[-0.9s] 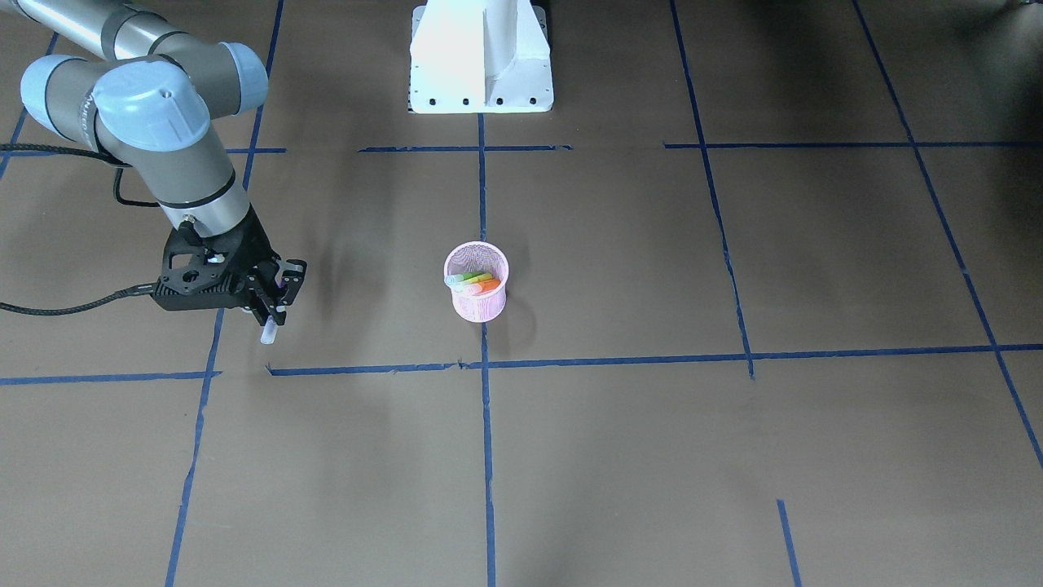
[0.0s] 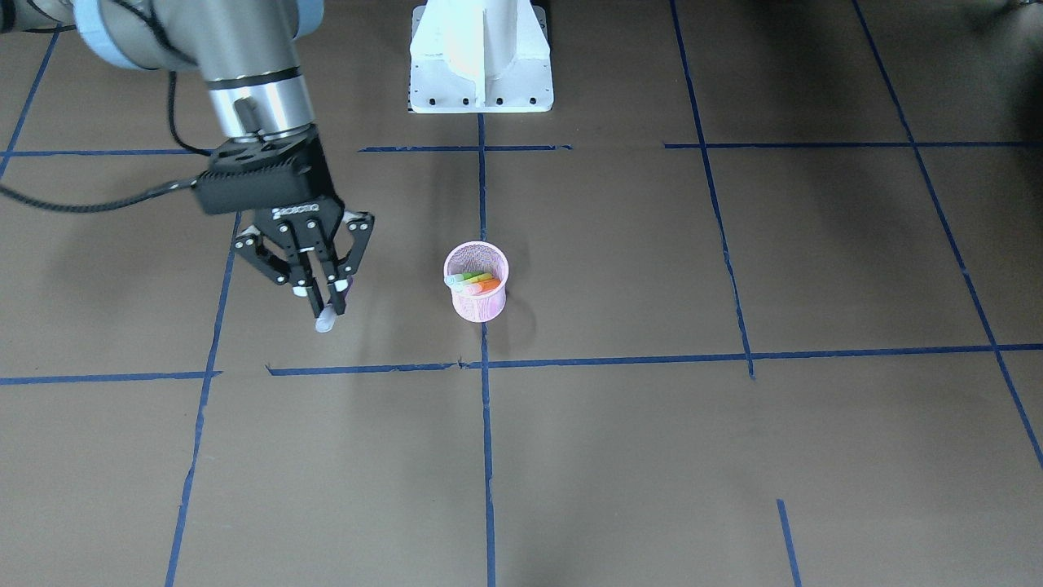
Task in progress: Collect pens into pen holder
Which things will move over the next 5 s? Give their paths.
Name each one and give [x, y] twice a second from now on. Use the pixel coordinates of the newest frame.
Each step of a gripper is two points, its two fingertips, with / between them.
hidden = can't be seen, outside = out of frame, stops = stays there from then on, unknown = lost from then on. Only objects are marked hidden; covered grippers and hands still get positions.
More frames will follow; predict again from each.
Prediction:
purple highlighter pen: [318, 302] [393, 262] [426, 266] [458, 270] [484, 275] [490, 278] stops
robot's right gripper: [328, 315]/[312, 318] [410, 280]/[395, 284] [488, 274]/[474, 278] [494, 300]/[481, 303] [491, 292]/[479, 295] [501, 281]/[480, 286] [520, 265]/[461, 280] [457, 266]/[383, 282] [250, 305]/[170, 322] [6, 342]/outside outside

